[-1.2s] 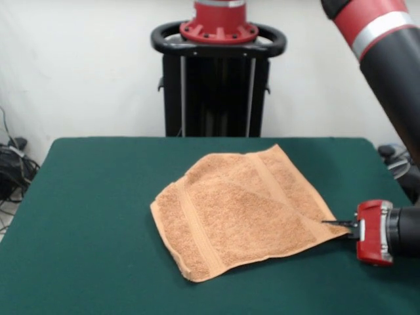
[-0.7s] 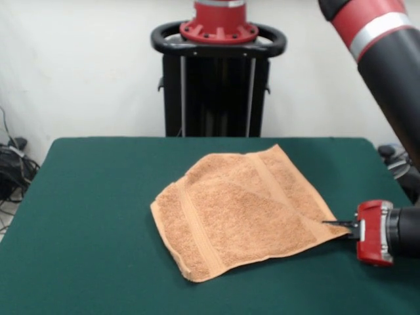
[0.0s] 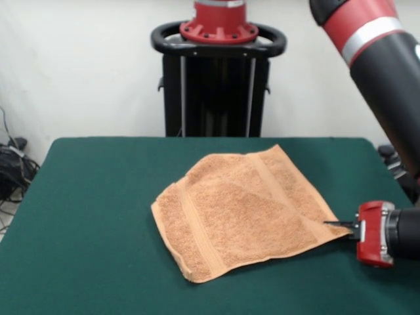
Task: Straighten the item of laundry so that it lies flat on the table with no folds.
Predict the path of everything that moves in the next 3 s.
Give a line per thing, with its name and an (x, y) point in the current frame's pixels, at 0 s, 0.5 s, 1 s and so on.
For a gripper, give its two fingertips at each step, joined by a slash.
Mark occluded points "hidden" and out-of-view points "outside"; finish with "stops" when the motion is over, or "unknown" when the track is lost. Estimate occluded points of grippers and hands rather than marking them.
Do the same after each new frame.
orange towel: (243, 211) (244, 211) (245, 212) (246, 212) (247, 213) (248, 214) (251, 215)
gripper: (325, 229)/(325, 229) (326, 229)/(326, 229) (327, 229)/(327, 229) (328, 228)/(328, 228) (329, 228)/(329, 228) (332, 229)/(332, 229) (336, 231)/(336, 231)

